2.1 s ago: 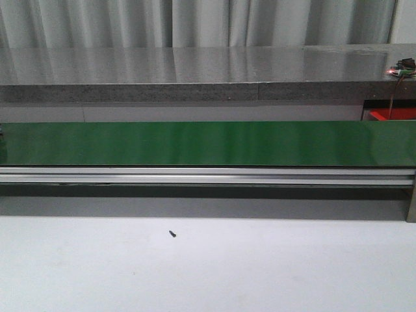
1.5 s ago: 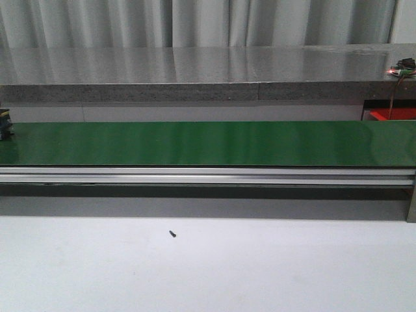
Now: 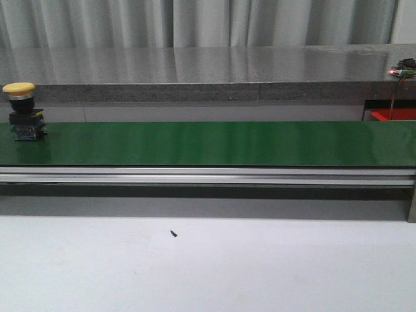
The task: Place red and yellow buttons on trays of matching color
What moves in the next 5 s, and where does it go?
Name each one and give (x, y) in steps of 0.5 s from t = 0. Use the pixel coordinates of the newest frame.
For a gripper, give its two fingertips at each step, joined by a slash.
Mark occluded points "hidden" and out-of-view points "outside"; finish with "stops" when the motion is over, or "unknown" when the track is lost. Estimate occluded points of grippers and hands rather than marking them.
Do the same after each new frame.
yellow push button: (25, 112) (36, 112) (47, 112) (57, 112) (68, 112) (80, 112) (93, 112) (105, 112) (118, 112) (131, 112) (141, 111)
yellow push button: hidden hidden hidden hidden hidden hidden hidden (2, 121) (4, 113) (13, 112) (21, 112)
robot's right gripper: outside outside outside outside outside outside outside outside outside (357, 11)/(373, 14) (238, 10)/(284, 23)

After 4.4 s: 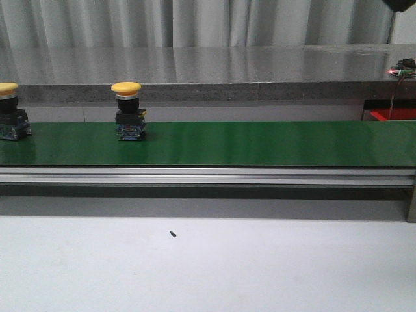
yellow push button: (129, 112) (139, 111) (148, 111) (156, 111) (167, 111) (178, 111) (186, 107) (213, 52) (278, 29) (384, 12) hidden
yellow push button: (11, 112) (19, 112) (27, 112) (34, 112) (45, 112) (56, 112) (68, 112) (77, 112) (91, 112) (105, 112) (117, 112)
robot's right gripper: (392, 7)/(396, 8) (254, 9)/(300, 21) (189, 25)/(234, 40) (166, 53)/(209, 66) (157, 72)/(200, 85) (162, 89)/(204, 100) (177, 108)/(202, 113) (202, 56)/(228, 58) (266, 35)/(295, 36) (386, 4)/outside outside

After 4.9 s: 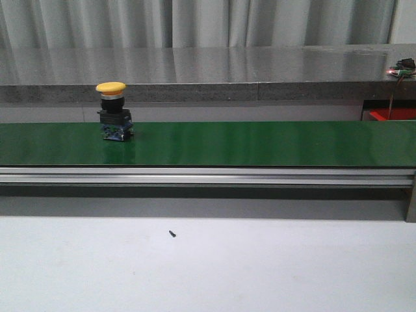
yellow push button: (114, 112) (128, 112) (140, 112) (153, 111) (164, 111) (176, 111) (188, 111) (200, 111) (212, 111) (223, 111) (234, 111)
robot's right gripper: outside outside outside outside outside outside outside (329, 32)/(376, 36) (247, 29)/(297, 37) (230, 54)/(281, 65) (227, 62)/(276, 74)

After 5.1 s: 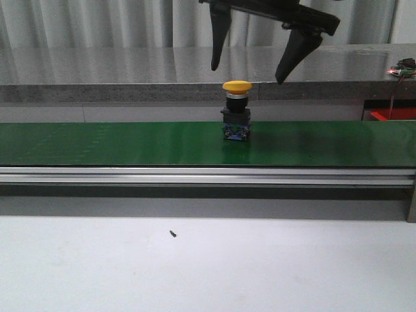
yellow push button: (237, 111) (248, 111) (257, 108) (315, 57) (409, 59) hidden hidden hidden hidden hidden hidden
robot's right gripper: (226, 70)/(275, 81) (232, 102)/(277, 108) (247, 103)/(271, 105) (302, 54)/(330, 53) (398, 55)/outside outside stops

